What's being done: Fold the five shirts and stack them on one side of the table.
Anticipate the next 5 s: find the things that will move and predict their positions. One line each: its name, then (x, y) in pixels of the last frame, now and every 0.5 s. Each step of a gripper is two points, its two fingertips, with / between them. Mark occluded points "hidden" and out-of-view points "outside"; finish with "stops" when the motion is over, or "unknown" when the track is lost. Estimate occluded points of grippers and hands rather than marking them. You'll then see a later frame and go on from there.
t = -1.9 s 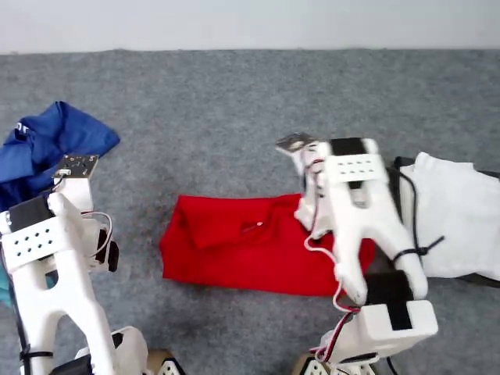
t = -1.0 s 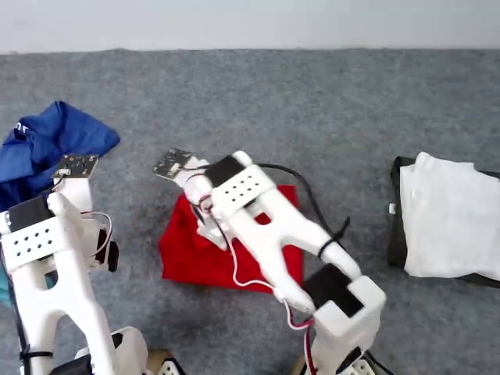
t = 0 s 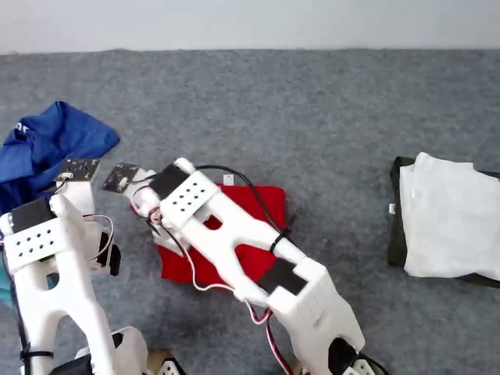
left gripper: (75, 258)/(83, 258) (75, 258)/(83, 258) (75, 258)/(83, 258) (75, 258)/(83, 258) (75, 258)/(83, 258) (75, 258)/(83, 258) (70, 253)/(78, 253) (38, 258)/(45, 256) (25, 256)/(33, 254) (19, 252)/(27, 250) (21, 253)/(28, 251)
right gripper: (180, 234)/(185, 227) (193, 227)/(201, 219) (205, 220)/(217, 211) (215, 214)/(229, 205) (212, 215)/(225, 207) (195, 230)/(202, 224) (172, 254)/(177, 247) (154, 273)/(159, 267) (155, 257)/(160, 250) (161, 230)/(167, 224) (191, 216)/(202, 208)

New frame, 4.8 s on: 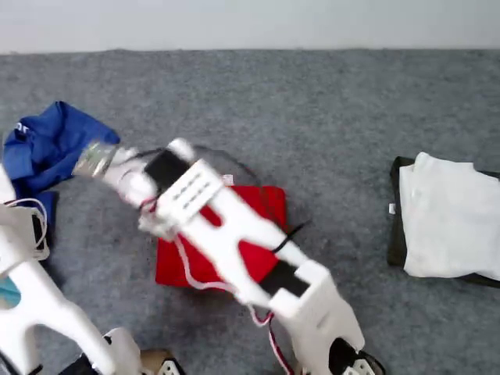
red shirt: (223, 235) (223, 235) (222, 236) (222, 235) (221, 233) (276, 194) (366, 170) (432, 177) (450, 197) (459, 214) (462, 221)
left gripper: (16, 250)/(23, 248) (28, 258)/(36, 256) (33, 262)/(41, 260) (35, 263)/(42, 261) (36, 264)/(44, 262) stops
right gripper: (165, 215)/(170, 209) (230, 218)/(248, 208) (256, 235)/(279, 223) (256, 240)/(273, 231) (257, 233)/(266, 229) (315, 183)/(323, 182) (401, 162)/(409, 164) (462, 160)/(469, 165) outside outside outside

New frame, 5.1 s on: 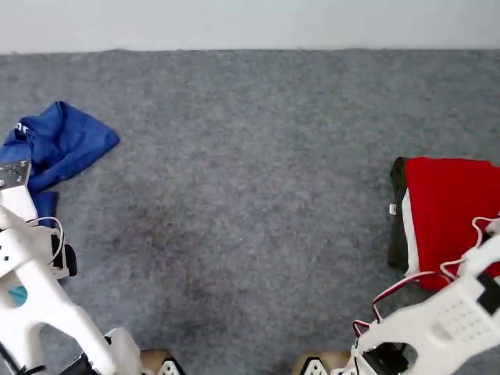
teal printed shirt: (16, 279) (16, 279) (16, 279) (16, 279) (16, 279) (16, 279) (15, 280) (14, 281) (17, 271) (32, 244) (49, 228)
left gripper: (39, 266)/(47, 263) (53, 262)/(61, 261) (56, 263)/(64, 262) (56, 263)/(64, 262) (12, 248)/(22, 245) outside outside outside outside outside (95, 176)/(103, 177)
right gripper: outside (458, 181)/(466, 185) (430, 176)/(437, 179) (426, 172)/(434, 175) (452, 168)/(460, 170) (450, 171)/(457, 172) (436, 176)/(444, 177) (415, 183)/(422, 183) (408, 186)/(416, 186) (415, 192)/(423, 192) (418, 224)/(425, 225)

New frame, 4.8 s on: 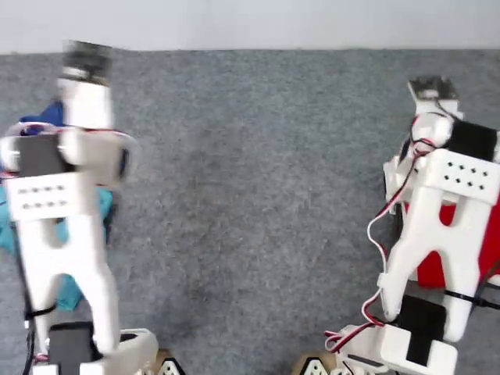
red shirt: (457, 222) (457, 222) (457, 222) (455, 218) (453, 215) stops
teal printed shirt: (51, 227) (45, 230) (45, 230) (45, 230) (45, 230) (46, 231) (48, 232) (50, 232) stops
left gripper: (84, 169)/(92, 169) (112, 187)/(120, 190) (112, 187)/(120, 190) (111, 189)/(119, 191) (111, 190)/(118, 192) (103, 196)/(112, 197) (67, 220)/(82, 215) (31, 245)/(53, 234) (20, 259)/(43, 244) (25, 259)/(39, 251) (26, 256)/(34, 253)
right gripper: (421, 199)/(429, 200) (412, 262)/(420, 263) (399, 274)/(407, 276) (394, 260)/(401, 260) (388, 245)/(396, 245) (384, 234)/(391, 233) (384, 234)/(391, 233) (384, 234)/(391, 233) (384, 234)/(391, 233) (381, 239)/(389, 238) (380, 243)/(387, 242)

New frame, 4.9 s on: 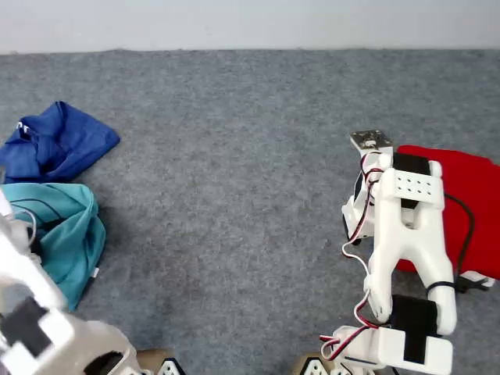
teal printed shirt: (49, 237) (49, 234) (70, 236) (70, 238) (70, 240) (71, 242) (74, 243) (77, 244) (76, 244) (97, 233) (151, 206)
left gripper: (20, 258)/(27, 254) (53, 250)/(61, 250) (121, 277)/(129, 281) (82, 287)/(90, 287) (44, 297)/(51, 294) (12, 305)/(20, 298) stops
right gripper: (380, 243)/(387, 242) (380, 243)/(387, 242) (380, 243)/(387, 242) (289, 252)/(299, 244) (199, 261)/(211, 245) (130, 267)/(144, 246) (149, 262)/(159, 246) (161, 262)/(171, 248) (154, 262)/(162, 252) (166, 235)/(171, 229) (215, 175)/(221, 169)

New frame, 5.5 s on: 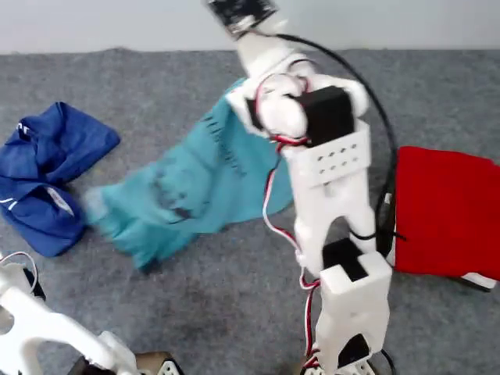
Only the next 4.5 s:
teal printed shirt: (205, 180) (232, 181) (256, 197) (248, 216) (240, 235) (235, 246) (235, 246) (235, 246) (236, 246) (235, 240)
left gripper: (12, 305)/(20, 298) (17, 308)/(25, 302) (17, 308)/(25, 302) (17, 308)/(25, 302) (17, 308)/(25, 302) (24, 306)/(32, 300) (73, 297)/(85, 297) (122, 288)/(139, 293) (148, 290)/(159, 295) (145, 284)/(152, 288)
right gripper: (264, 115)/(271, 110) (290, 119)/(298, 115) (299, 146)/(307, 143) (314, 147)/(327, 143) (328, 148)/(347, 142) (342, 139)/(364, 133) (345, 145)/(367, 139) (349, 151)/(370, 145) (350, 155)/(371, 149) (350, 156)/(370, 150)

